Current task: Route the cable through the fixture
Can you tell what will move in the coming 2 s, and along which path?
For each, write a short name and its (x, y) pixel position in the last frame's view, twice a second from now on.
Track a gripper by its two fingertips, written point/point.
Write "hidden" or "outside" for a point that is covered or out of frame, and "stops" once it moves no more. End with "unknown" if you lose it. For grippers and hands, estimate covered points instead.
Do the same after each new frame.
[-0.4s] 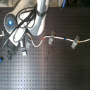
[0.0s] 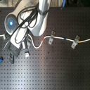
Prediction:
robot's right gripper: (27, 34)/(27, 33) (25, 34)/(26, 33) (22, 34)/(23, 34) (23, 34)/(23, 33) (20, 35)/(21, 34)

